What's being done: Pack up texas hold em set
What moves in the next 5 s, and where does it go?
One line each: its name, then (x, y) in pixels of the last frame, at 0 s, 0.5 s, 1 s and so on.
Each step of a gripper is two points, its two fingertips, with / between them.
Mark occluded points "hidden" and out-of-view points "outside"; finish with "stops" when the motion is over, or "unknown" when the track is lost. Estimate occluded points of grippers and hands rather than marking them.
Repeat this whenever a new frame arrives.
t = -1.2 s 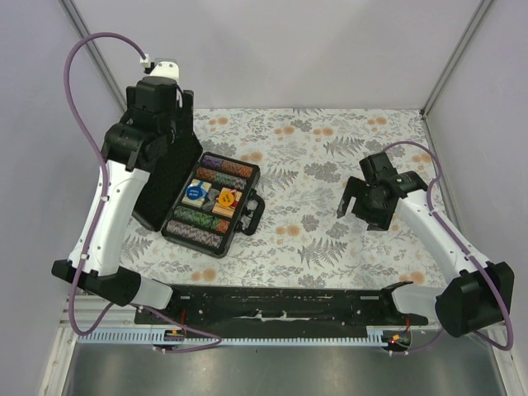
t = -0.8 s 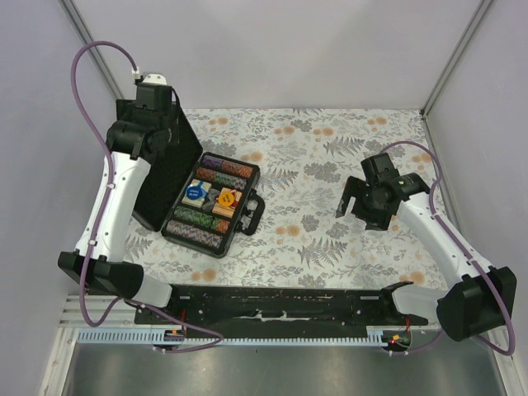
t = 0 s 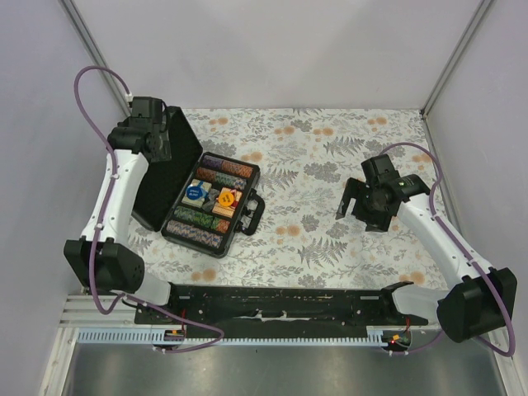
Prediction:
black poker case: (195, 186) (196, 186) (202, 190) (208, 197) (210, 201) stops
robot's left gripper: (134, 159)/(158, 157) (146, 156)/(163, 152) (178, 156)/(191, 153) (208, 189)/(221, 184) (203, 208)/(214, 203) (201, 216)/(208, 213) (202, 215)/(205, 214) (202, 213)/(206, 212) (204, 211)/(206, 210) (203, 211)/(206, 209) (188, 181)/(204, 176)
robot's right gripper: (338, 217)/(364, 228) (335, 218)/(361, 230) (330, 218)/(355, 232) (320, 217)/(344, 231) (273, 209)/(294, 218) (254, 212)/(270, 219) (246, 212)/(259, 217) (241, 209)/(253, 213) (241, 210)/(246, 212) (243, 203)/(247, 204) (257, 215)/(261, 216)

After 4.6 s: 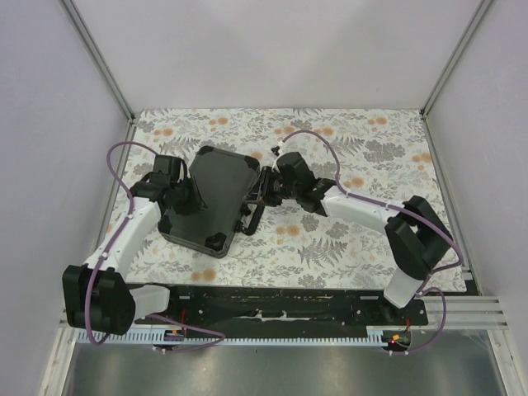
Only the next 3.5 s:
robot's left gripper: (201, 209)/(206, 208) (185, 182)/(203, 176) (172, 187)/(189, 179) (164, 193)/(179, 182) (162, 199)/(177, 189) (164, 201)/(174, 193) (165, 196)/(176, 187) (158, 175)/(178, 161)
robot's right gripper: (245, 199)/(249, 200) (257, 217)/(261, 218) (250, 211)/(253, 212) (252, 215)/(252, 215) (251, 216)/(251, 216) (249, 216)/(249, 216) (251, 212)/(251, 212) (290, 194)/(309, 196)

